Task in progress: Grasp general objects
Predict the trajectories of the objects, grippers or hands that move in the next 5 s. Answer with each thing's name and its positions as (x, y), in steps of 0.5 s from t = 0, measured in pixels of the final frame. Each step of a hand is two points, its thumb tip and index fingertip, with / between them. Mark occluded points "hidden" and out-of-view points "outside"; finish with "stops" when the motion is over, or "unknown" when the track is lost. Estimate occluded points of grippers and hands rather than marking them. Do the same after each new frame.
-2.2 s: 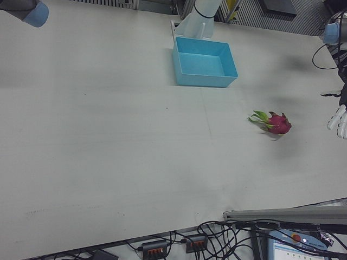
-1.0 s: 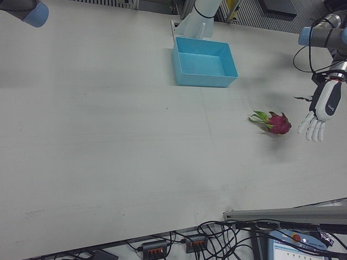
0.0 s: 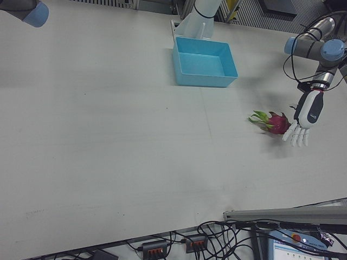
pink dragon fruit with green leaves: (273, 123) (273, 123) (273, 123) (273, 123) (273, 123) (273, 123) (273, 123) (272, 122) (272, 120) (269, 118) (264, 115)
five-fingered robot hand: (290, 106)/(284, 140) (284, 105)/(277, 138) (282, 107)/(276, 140) (281, 110)/(278, 144) (281, 112)/(277, 145) (280, 113)/(275, 146) (280, 113)/(273, 144) (279, 113)/(270, 141) (277, 110)/(270, 133) (274, 107)/(267, 128) (270, 103)/(262, 125)

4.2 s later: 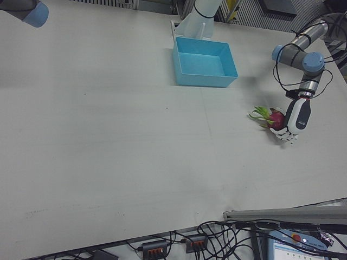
pink dragon fruit with green leaves: (272, 119) (267, 116) (262, 114) (255, 106) (248, 91) (245, 69) (237, 51) (224, 36) (213, 35) (204, 48) (195, 61)
five-fingered robot hand: (276, 108)/(270, 129) (272, 105)/(265, 127) (268, 101)/(260, 124) (263, 94)/(251, 117) (258, 81)/(242, 102) (260, 66)/(237, 81) (252, 50)/(227, 63) (236, 34)/(212, 47) (227, 26)/(201, 41) (227, 25)/(194, 46) (227, 24)/(188, 50)

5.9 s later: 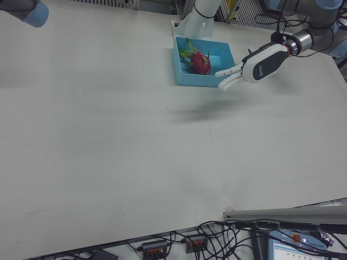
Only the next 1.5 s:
five-fingered robot hand: (248, 49)/(216, 75) (274, 67)/(256, 103) (300, 84)/(297, 131) (313, 93)/(317, 145)

